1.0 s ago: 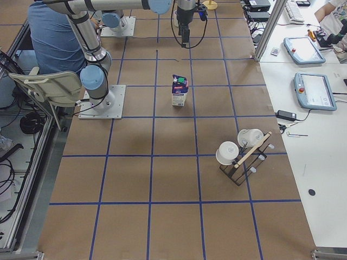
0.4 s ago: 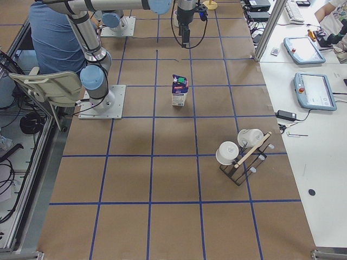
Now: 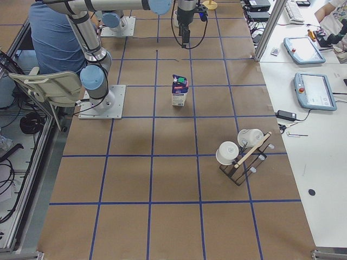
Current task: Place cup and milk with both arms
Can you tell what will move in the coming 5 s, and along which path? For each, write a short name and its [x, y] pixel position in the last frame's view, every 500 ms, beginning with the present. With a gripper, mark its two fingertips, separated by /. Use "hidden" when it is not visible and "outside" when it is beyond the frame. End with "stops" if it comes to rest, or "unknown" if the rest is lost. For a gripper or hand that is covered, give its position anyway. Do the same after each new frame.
milk carton: [179, 90] [179, 90] [179, 90] [179, 90] [179, 90] [179, 90] [179, 90] [179, 90] [181, 88] [182, 85] [183, 82]
white cup: [179, 19] [179, 19] hidden hidden hidden hidden hidden [187, 15] hidden hidden hidden
right gripper: [185, 48]/[185, 44] [186, 49]/[186, 46] [188, 58]/[188, 54] [190, 66]/[190, 62] [192, 78]/[193, 74] [192, 85]/[193, 80] [187, 85]/[188, 81] [183, 86]/[184, 82] [184, 82]/[185, 79] [186, 78]/[186, 75] [186, 74]/[187, 72]
left gripper: outside outside outside outside outside [181, 15]/[181, 12] [184, 13]/[184, 10] [187, 11]/[187, 9] outside outside outside

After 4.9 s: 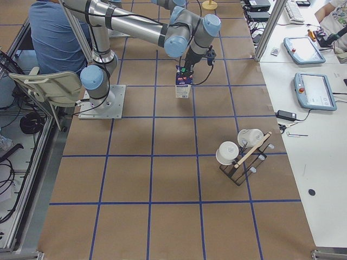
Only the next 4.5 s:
milk carton: [183, 83] [183, 77] [182, 71] [179, 66] [176, 60] [174, 57] stops
right gripper: [187, 75]/[187, 73] [185, 69]/[186, 66] [184, 63]/[185, 60] [182, 57]/[182, 55] [179, 52]/[179, 49] [177, 48]/[178, 45] [179, 48]/[179, 45] [181, 47]/[181, 43] [183, 44]/[183, 40] [182, 47]/[183, 44]

